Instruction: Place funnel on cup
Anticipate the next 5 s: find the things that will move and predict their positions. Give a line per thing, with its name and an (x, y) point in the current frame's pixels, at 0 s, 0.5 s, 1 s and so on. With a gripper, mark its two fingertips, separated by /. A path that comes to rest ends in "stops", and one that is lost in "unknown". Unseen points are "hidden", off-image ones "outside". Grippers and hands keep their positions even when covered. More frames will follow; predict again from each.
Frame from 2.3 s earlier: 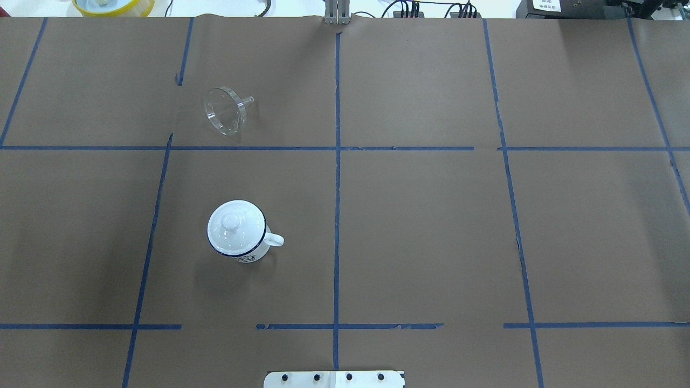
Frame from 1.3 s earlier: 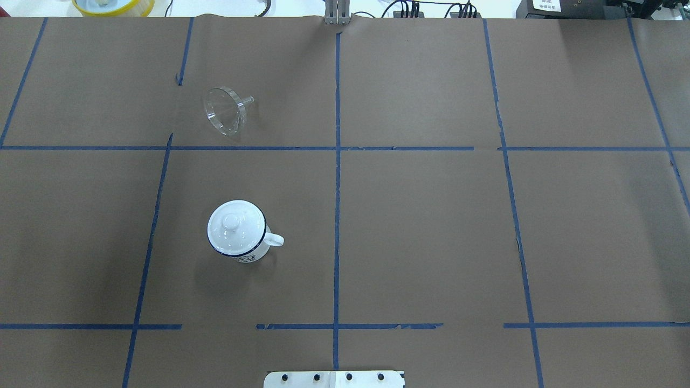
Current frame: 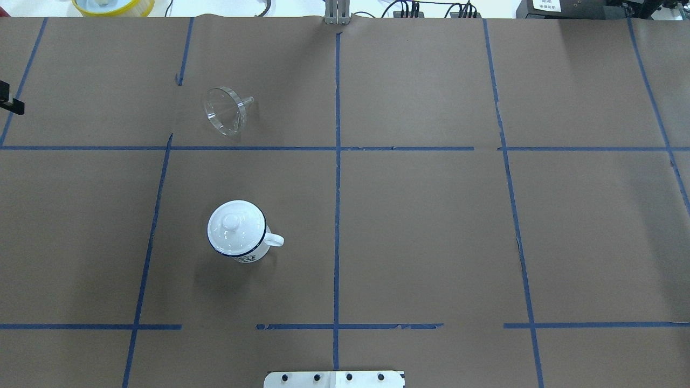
white round lid: (236, 227) (236, 227) (236, 227) (236, 227) (236, 227) (236, 227) (235, 225) (209, 211) (166, 250) (174, 281) (177, 295)
robot's left gripper: outside/(26, 112) (73, 149)/(119, 133) (168, 192)/(214, 170) (203, 217)/(244, 198) (208, 222)/(246, 205) (213, 230)/(249, 213) (225, 226)/(241, 218) (195, 209)/(214, 200) (148, 252)/(167, 242) (161, 282)/(177, 273) (164, 296)/(180, 288)

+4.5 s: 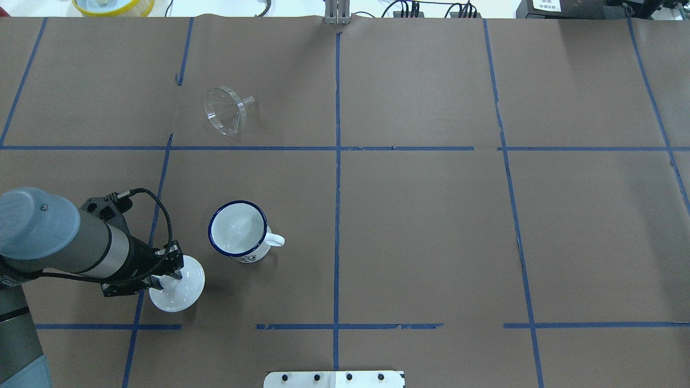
robot's left gripper: (162, 284)/(178, 275) (163, 296)/(179, 288) (161, 292)/(176, 284) (156, 279)/(171, 270) (150, 270)/(172, 259) (96, 196)/(139, 176) (109, 116)/(142, 86) (163, 80)/(178, 40) (192, 83)/(202, 44) (213, 110)/(222, 74) (218, 110)/(226, 77)

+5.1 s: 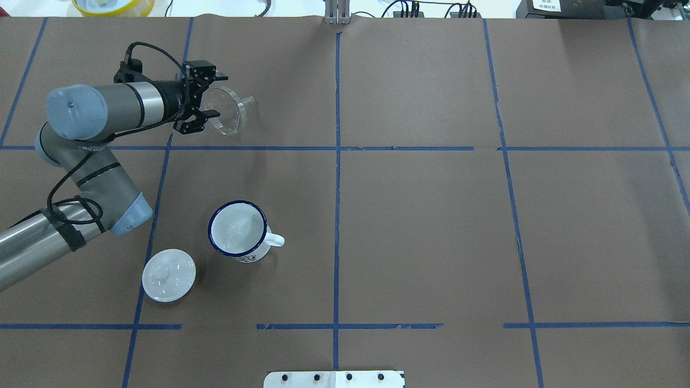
clear glass funnel: (227, 110) (227, 110) (227, 110) (227, 110) (228, 112) (233, 89) (237, 96) (224, 160) (221, 213) (224, 225) (226, 225)
robot's left gripper: (219, 108)/(226, 75) (221, 98)/(226, 69) (225, 100)/(229, 78) (228, 96)/(230, 85) (231, 91)/(232, 89) (236, 63)/(237, 61) (241, 80)/(242, 77) (236, 152)/(237, 149) (241, 198)/(242, 196) (239, 195)/(240, 193) (244, 209)/(245, 207)

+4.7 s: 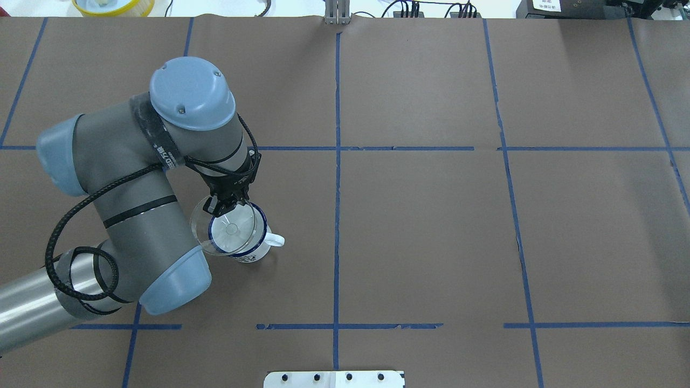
robot's left gripper: (241, 201)/(243, 199) (244, 210)/(246, 208) (245, 207)/(246, 205) (248, 206)/(250, 204) (250, 208)/(251, 206) (249, 210)/(253, 206) (240, 216)/(260, 193) (189, 169)/(231, 140) (65, 115)/(116, 101) outside outside

